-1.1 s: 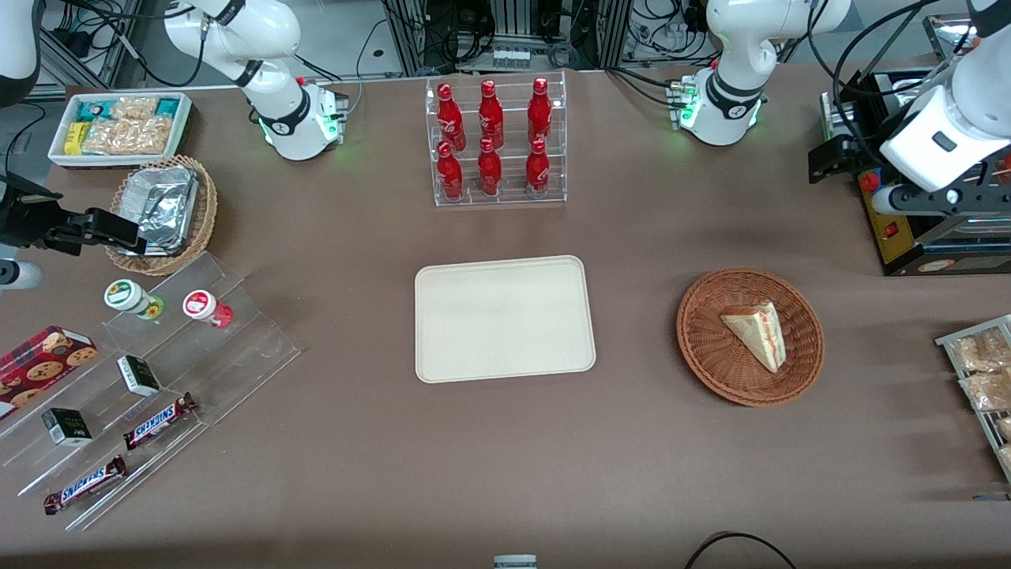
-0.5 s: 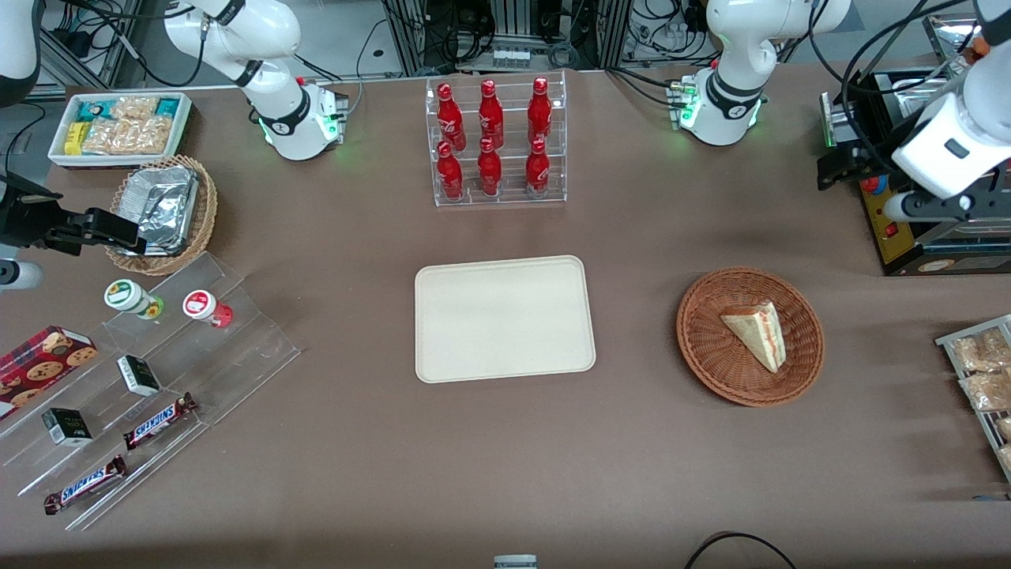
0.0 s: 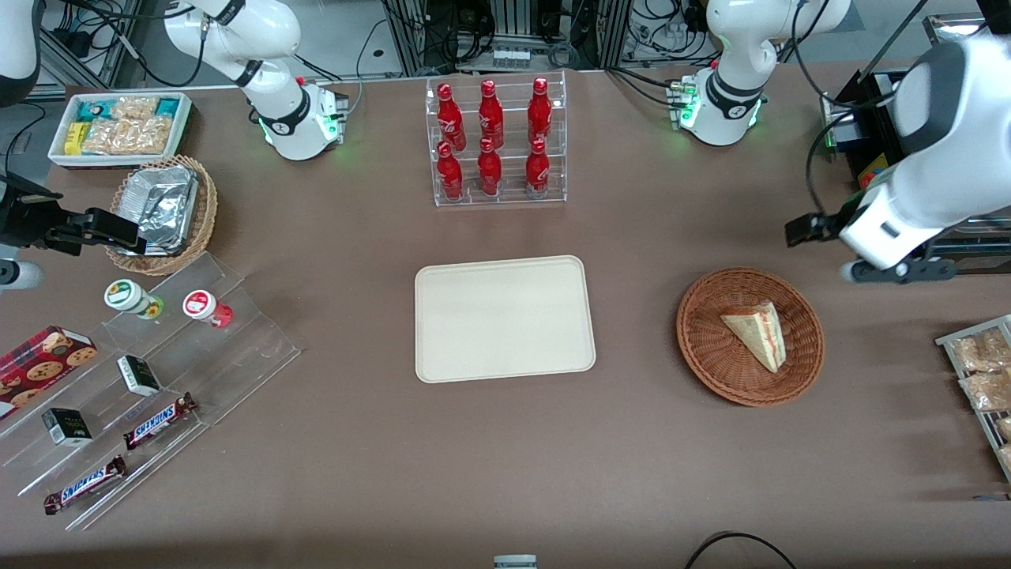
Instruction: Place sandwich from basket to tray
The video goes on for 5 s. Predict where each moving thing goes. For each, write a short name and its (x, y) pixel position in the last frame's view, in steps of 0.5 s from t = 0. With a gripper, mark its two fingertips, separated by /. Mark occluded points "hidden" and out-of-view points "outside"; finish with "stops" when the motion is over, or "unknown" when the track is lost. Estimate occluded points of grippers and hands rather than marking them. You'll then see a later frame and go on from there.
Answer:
wedge sandwich: (758, 333) (758, 333) (758, 333) (758, 333) (758, 333) (761, 333) (744, 330) (692, 324) (640, 318) (583, 318) (526, 319)
gripper: (792, 240)/(848, 238) (761, 278)/(809, 274) (755, 315)/(795, 296) (754, 326)/(788, 302) (747, 328)/(779, 304) (748, 323)/(767, 308) (760, 311)/(768, 306) (709, 298)/(715, 295) (637, 286)/(645, 284) (565, 288)/(572, 288) (514, 295)/(520, 294)

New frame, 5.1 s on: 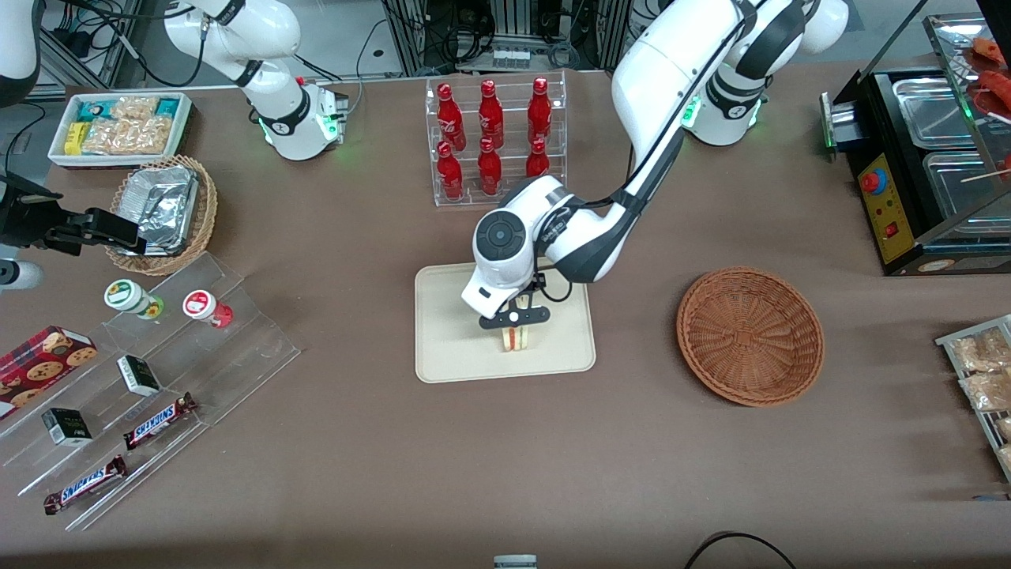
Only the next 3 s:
gripper: (510, 296)/(517, 295) (511, 300)/(519, 298) (490, 304)/(526, 297) (522, 305)/(570, 297) (604, 316)/(655, 312) (689, 294)/(744, 294) (758, 253)/(817, 255)

